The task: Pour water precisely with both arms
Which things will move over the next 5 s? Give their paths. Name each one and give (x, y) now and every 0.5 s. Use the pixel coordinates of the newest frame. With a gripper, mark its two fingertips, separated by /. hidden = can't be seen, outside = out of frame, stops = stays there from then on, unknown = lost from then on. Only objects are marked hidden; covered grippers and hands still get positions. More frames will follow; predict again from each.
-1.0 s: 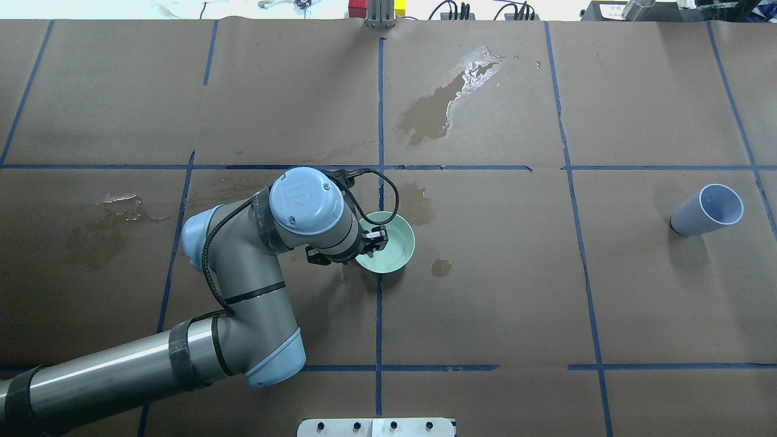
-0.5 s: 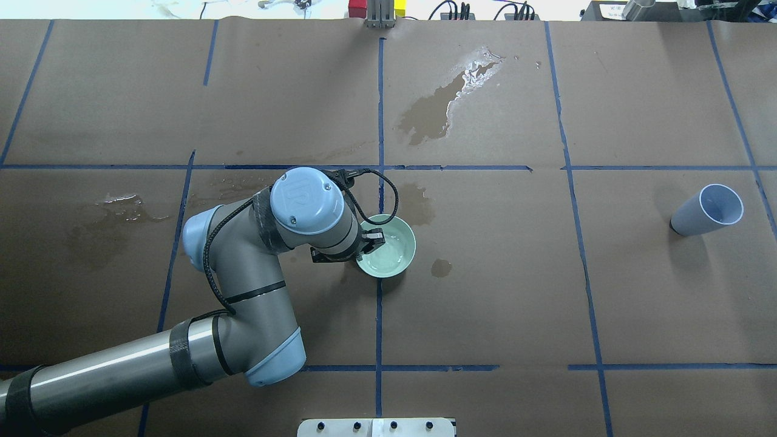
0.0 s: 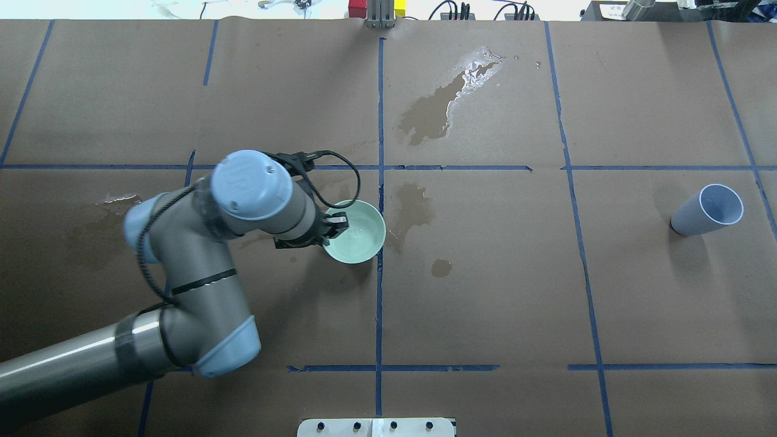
light green bowl: (353, 232) (281, 222) (197, 217) (115, 216) (63, 220) (48, 224) (50, 224) stops
robot's left gripper: (322, 241)/(324, 241) (256, 226)/(257, 225) (175, 217)/(176, 217) (89, 213)/(90, 213) (29, 218)/(30, 218) (25, 221)/(26, 221) (26, 221)/(27, 222) (23, 222)/(31, 224) (7, 215)/(36, 220) outside outside

